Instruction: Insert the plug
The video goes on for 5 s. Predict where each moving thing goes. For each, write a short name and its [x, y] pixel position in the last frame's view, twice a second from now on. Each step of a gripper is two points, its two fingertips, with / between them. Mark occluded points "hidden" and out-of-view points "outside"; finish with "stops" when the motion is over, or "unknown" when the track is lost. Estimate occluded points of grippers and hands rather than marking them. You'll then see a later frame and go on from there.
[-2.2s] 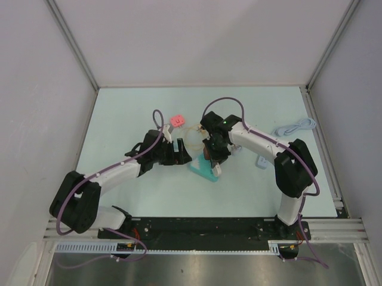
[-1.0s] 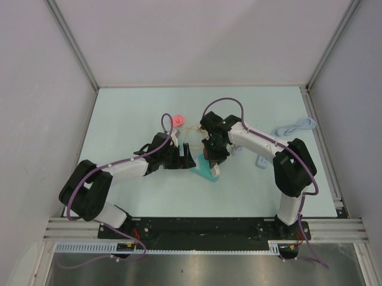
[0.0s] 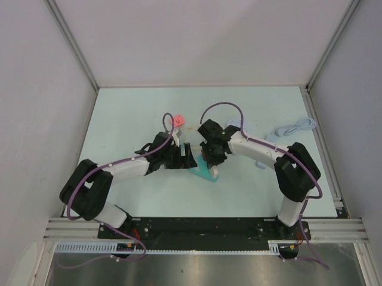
teal triangular power strip: [204, 167] [204, 167] [204, 167] [204, 167] [204, 167] [204, 167] [204, 167] [196, 166] [188, 163] [180, 161] [178, 159]
brown cube adapter: [208, 152] [207, 151] [207, 151] [207, 151] [207, 151] [207, 151] [207, 151] hidden hidden hidden [183, 144]
white plug adapter: [213, 169] [213, 169] [213, 169] [213, 169] [213, 169] [213, 169] [213, 169] hidden hidden hidden [174, 163]
small teal plug: [181, 144] [181, 144] [181, 144] [181, 144] [181, 144] [181, 144] [181, 144] hidden hidden hidden [174, 139]
robot's left gripper: [181, 166]/[197, 165] [182, 166]/[197, 165] [179, 163]/[195, 163] [177, 164]/[193, 163] [176, 163]/[193, 163] [179, 165]/[196, 166] [166, 156]/[185, 157] [153, 152]/[173, 153] [160, 150]/[180, 152] [206, 153]/[224, 162] [200, 160]/[216, 169]
robot's right gripper: [211, 168]/[213, 168] [210, 168]/[213, 167] [208, 171]/[220, 167] [209, 168]/[218, 165] [210, 169]/[213, 168] [209, 155]/[227, 152] [209, 165]/[226, 166] [177, 174]/[191, 171] [190, 162]/[207, 158] [264, 148]/[283, 156] [257, 154]/[276, 160]

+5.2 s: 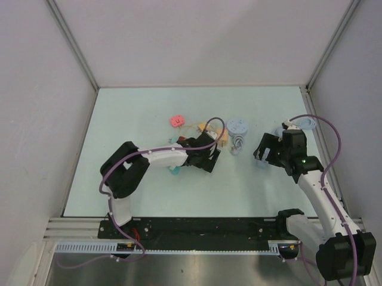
teal triangular power strip: [177, 159] hidden hidden hidden hidden hidden [143, 146] stops
brown cube adapter: [183, 144] hidden hidden hidden hidden hidden [156, 138] stops
white plug adapter: [174, 163] hidden hidden hidden hidden hidden hidden [138, 146] stops
round light blue power socket: [238, 127] [238, 127] [238, 127] [239, 131] [231, 157] [211, 164] stops
small teal plug: [174, 139] [174, 139] [174, 139] [174, 139] [174, 139] hidden [172, 138] hidden hidden hidden [219, 158]
robot's left gripper: [192, 159]/[209, 167] [163, 157]/[181, 161] [157, 154]/[175, 156] [165, 150]/[184, 154] [167, 146]/[185, 150] [169, 139]/[187, 145] [166, 125]/[180, 135] [167, 131]/[177, 142] [173, 139]/[177, 144] [190, 132]/[194, 139] [209, 155]/[213, 163]
robot's right gripper: [255, 153]/[274, 159] [241, 148]/[258, 151] [235, 141]/[249, 144] [240, 140]/[240, 140] [227, 172]/[228, 172] [204, 179]/[221, 176] [225, 161]/[245, 159] [231, 160]/[250, 158] [231, 159]/[250, 158] [230, 154]/[247, 156] [223, 151]/[236, 155]

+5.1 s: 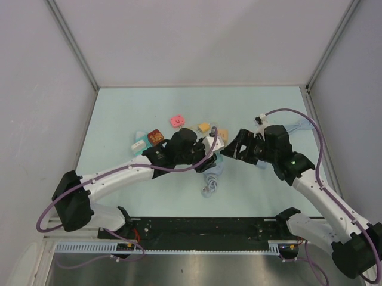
robot's left gripper: [212, 156]/[215, 164] [215, 155]/[220, 163] [214, 157]/[219, 165] [198, 147]/[211, 164] [177, 152]/[195, 159] [179, 162]/[197, 164] [180, 168]/[198, 169] [185, 170]/[203, 171] [192, 169]/[210, 170] stops
robot's right gripper: [221, 151]/[235, 155] [218, 152]/[227, 156] [217, 154]/[219, 154] [217, 149]/[221, 149] [221, 154]/[224, 151] [217, 155]/[219, 152] stops

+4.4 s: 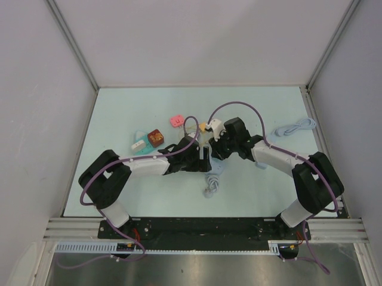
pink plug adapter: [177, 121] [177, 121] [177, 121] [177, 121] [177, 121] hidden [177, 121] [177, 121] [177, 121] [177, 123] [186, 122]
robot's left gripper: [194, 168]/[211, 168] [194, 167]/[210, 168] [191, 169]/[207, 169] [185, 168]/[203, 169] [172, 150]/[191, 152] [171, 125]/[190, 127] [169, 122]/[187, 120] [170, 126]/[187, 122] [169, 126]/[183, 122] [169, 129]/[181, 127] [177, 114]/[191, 115]
robot's right gripper: [214, 154]/[217, 151] [214, 156]/[217, 152] [218, 155]/[221, 152] [221, 163]/[230, 155] [227, 148]/[245, 140] [236, 144]/[256, 140] [237, 154]/[257, 152] [238, 158]/[258, 155] [238, 160]/[258, 157] [235, 160]/[254, 157] [226, 157]/[242, 157]

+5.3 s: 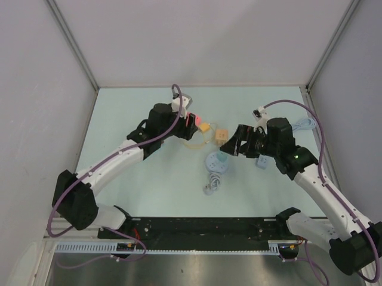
pink plug adapter: [195, 121] [210, 146] [213, 150] [212, 149] [217, 149] [212, 157] [214, 158] stops
robot's left gripper: [185, 121]/[197, 128] [202, 141]/[210, 155] [207, 142]/[214, 157] [203, 142]/[214, 160] [170, 135]/[188, 147] [156, 138]/[176, 146] stops
robot's right gripper: [221, 148]/[236, 149] [213, 139]/[227, 145] [208, 144]/[215, 147] [211, 148]/[212, 149] [218, 146]/[220, 145] [211, 157]/[213, 156] [213, 157]/[215, 156] stops

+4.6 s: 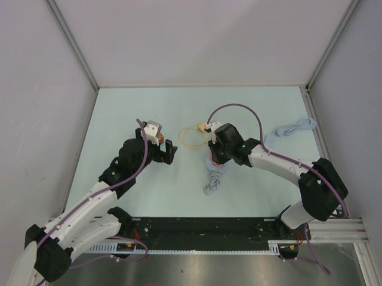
round light blue power socket: [217, 163] [217, 163] [217, 163] [217, 163] [217, 163] [217, 163] [217, 163] [217, 163] [208, 164] [173, 168] [165, 169]
small teal plug: hidden hidden hidden hidden hidden hidden hidden [221, 155] [211, 155] hidden hidden
pink plug adapter: [215, 160] [215, 160] [214, 161] [214, 161] [214, 161] [214, 161] [214, 161] [214, 161] [205, 162] [173, 166] [167, 167]
robot's right gripper: [214, 158]/[216, 157] [214, 159]/[216, 158] [213, 161]/[215, 160] [213, 162]/[215, 160] [213, 162]/[215, 160] [211, 163]/[214, 160] [207, 157]/[222, 146] [232, 160]/[245, 160] [219, 166]/[228, 166] [168, 153]/[178, 152] [214, 128]/[234, 128]

